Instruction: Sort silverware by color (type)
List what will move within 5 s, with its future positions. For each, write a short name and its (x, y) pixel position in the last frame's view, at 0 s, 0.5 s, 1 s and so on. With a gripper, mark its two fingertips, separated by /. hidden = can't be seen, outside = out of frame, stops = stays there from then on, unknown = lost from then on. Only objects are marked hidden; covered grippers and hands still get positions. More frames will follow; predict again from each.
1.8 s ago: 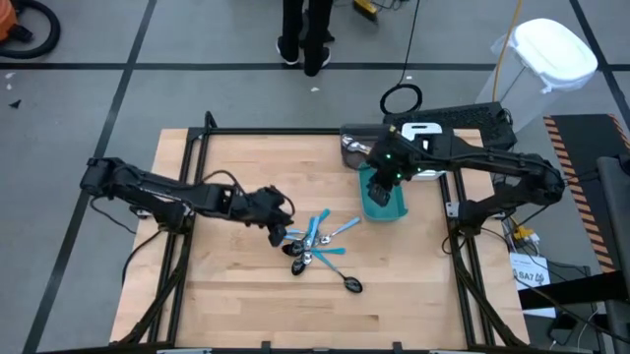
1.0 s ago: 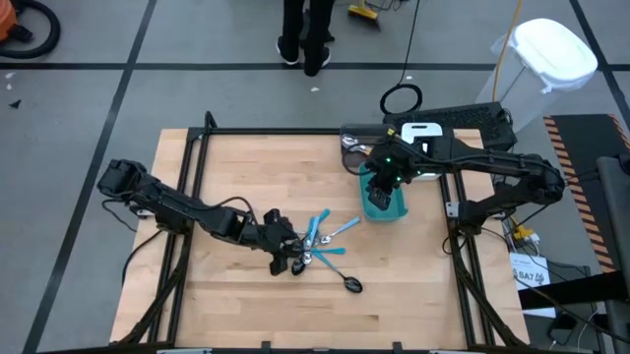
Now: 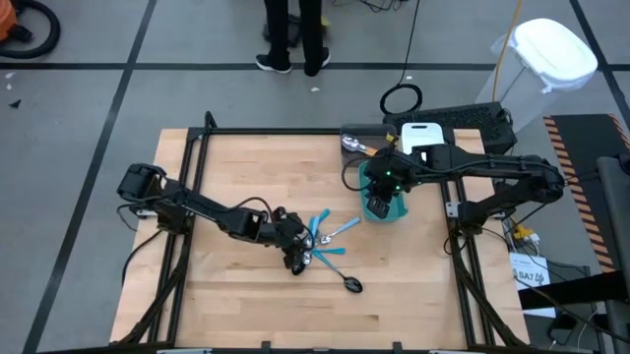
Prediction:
robot's left gripper: (302, 233)/(306, 246) (302, 229)/(307, 240) (300, 227)/(305, 239) (299, 225)/(305, 236) (291, 224)/(297, 235) (293, 221)/(302, 230) (294, 222)/(303, 230) (327, 218)/(332, 230) (328, 229)/(330, 243) (335, 231)/(339, 244) (335, 220)/(339, 232)
robot's right gripper: (366, 196)/(368, 190) (368, 197)/(370, 191) (368, 194)/(370, 188) (368, 194)/(370, 188) (368, 194)/(371, 188) (368, 192)/(371, 186) (368, 192)/(371, 187) (369, 197)/(372, 191) (386, 201)/(390, 196) (394, 190)/(397, 184) (395, 188)/(398, 182)

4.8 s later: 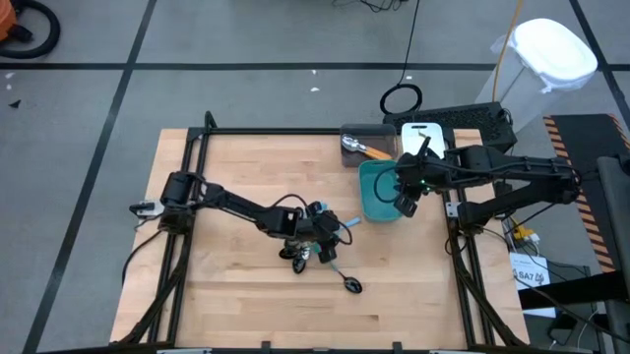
light blue-handled silver spoon: (340, 231) (340, 231) (340, 231) (340, 231) (340, 231) (340, 230) (341, 230) (347, 229) (352, 225) (357, 214) (362, 204)
robot's left gripper: (336, 227)/(340, 240) (333, 214)/(338, 226) (331, 223)/(334, 235) (331, 223)/(334, 236) (330, 225)/(333, 234) (331, 229)/(332, 233) (331, 232)/(331, 232) (343, 227)/(343, 227) (338, 226)/(338, 226) (347, 208)/(347, 208) (352, 208)/(352, 208)
robot's right gripper: (394, 187)/(397, 181) (395, 188)/(398, 182) (395, 188)/(398, 182) (395, 188)/(398, 182) (395, 187)/(399, 182) (394, 185)/(398, 180) (394, 185)/(397, 180) (394, 185)/(398, 180) (395, 186)/(399, 181) (385, 202)/(388, 195) (381, 208)/(386, 189)

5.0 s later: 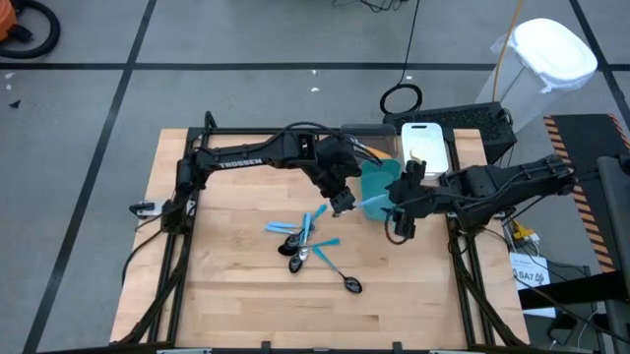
light blue-handled silver spoon: (362, 204) (361, 207) (361, 207) (363, 209) (372, 215) (383, 215) (390, 192) (407, 162) (399, 163) (391, 159) (390, 156)
robot's left gripper: (352, 208)/(352, 208) (358, 209)/(358, 209) (358, 208)/(358, 208) (359, 205)/(360, 206) (367, 182)/(370, 189) (359, 182)/(360, 191) (377, 175)/(378, 185) (394, 166)/(393, 177) (399, 152)/(399, 171) (400, 164)/(400, 179) (399, 169)/(399, 172)
robot's right gripper: (381, 208)/(386, 189) (379, 204)/(380, 188) (379, 202)/(379, 197) (380, 204)/(380, 201) (391, 222)/(391, 219) (400, 229)/(400, 226) (393, 208)/(393, 205) (393, 179)/(393, 176) (385, 182)/(385, 178) (376, 180)/(376, 176) (377, 178)/(377, 174)

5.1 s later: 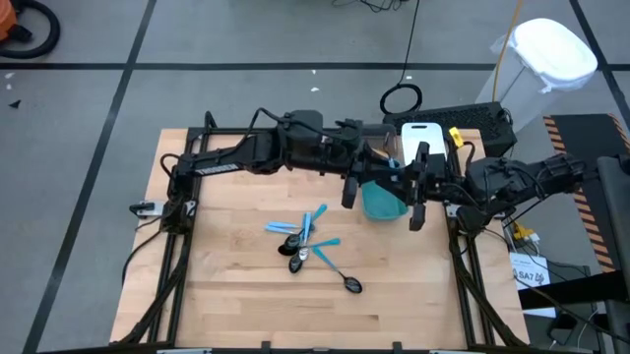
light blue-handled silver spoon: (390, 155) (390, 151) (389, 150) (389, 148) (390, 148) (391, 149) (393, 152) (396, 155) (407, 136) (412, 143) (412, 151)
robot's left gripper: (399, 169)/(399, 173) (395, 154)/(395, 157) (395, 152)/(396, 154) (395, 152)/(396, 155) (395, 155)/(395, 158) (372, 169)/(375, 180) (348, 178)/(351, 190) stops
robot's right gripper: (377, 178)/(377, 174) (378, 177)/(380, 169) (381, 179)/(383, 171) (386, 171)/(389, 164) (386, 171)/(387, 167) (388, 171)/(390, 168) (396, 181)/(399, 180) (397, 187)/(400, 186) (414, 160)/(418, 159) (412, 166)/(415, 165) (418, 164)/(421, 164)

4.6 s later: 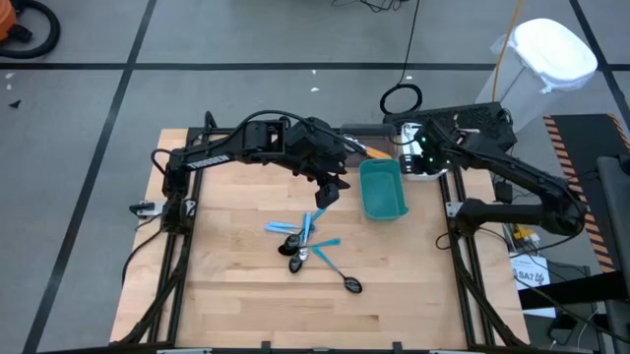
light blue-handled silver spoon: (412, 146) (411, 152) (409, 155) stops
robot's left gripper: (346, 173)/(349, 186) (346, 172)/(349, 186) (346, 171)/(349, 184) (345, 164)/(349, 177) (344, 164)/(349, 177) (333, 166)/(337, 179) (323, 188)/(326, 200) (321, 207)/(325, 219) (308, 213)/(311, 225) (292, 223)/(295, 235) (287, 209)/(289, 220)
robot's right gripper: (412, 168)/(415, 168) (418, 165)/(421, 165) (423, 167)/(426, 166) (421, 171)/(424, 170) (420, 171)/(425, 169) (420, 158)/(428, 157) (413, 165)/(419, 164) (406, 184)/(412, 181) (406, 197)/(410, 192) (409, 204)/(412, 198) (409, 204)/(412, 198)

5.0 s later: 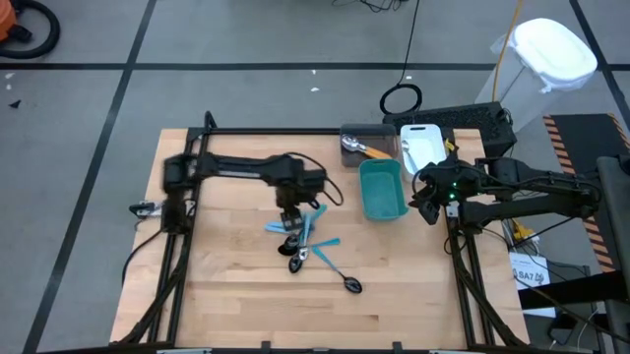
light blue-handled silver spoon: (306, 237) (306, 237) (306, 237) (306, 237) (307, 237) (306, 237) (304, 237) (303, 237) (309, 244) (319, 252) (320, 247)
teal-handled black spoon: (308, 239) (308, 239) (308, 239) (308, 239) (308, 238) (308, 238) (306, 237) (306, 237) (305, 244) (303, 253) (303, 253)
light blue-handled metal spoon: (292, 226) (292, 226) (292, 226) (292, 226) (292, 226) (292, 226) (290, 226) (288, 226) (289, 226) (292, 222) (289, 212)
robot's left gripper: (287, 209)/(289, 220) (272, 214)/(272, 225) (290, 215)/(290, 226) (295, 218)/(294, 228) (296, 224)/(295, 233) (295, 225)/(295, 231) (294, 227)/(294, 228) (289, 225)/(289, 226) (284, 224)/(284, 225) (292, 220)/(292, 220) (296, 216)/(296, 216)
robot's right gripper: (409, 204)/(412, 198) (407, 194)/(411, 189) (388, 186)/(392, 183) (372, 189)/(376, 187) (371, 192)/(375, 189) (371, 200)/(375, 195) (376, 213)/(377, 208) (386, 208)/(386, 203) (386, 197)/(388, 191) (385, 187)/(388, 183) (379, 187)/(383, 183)

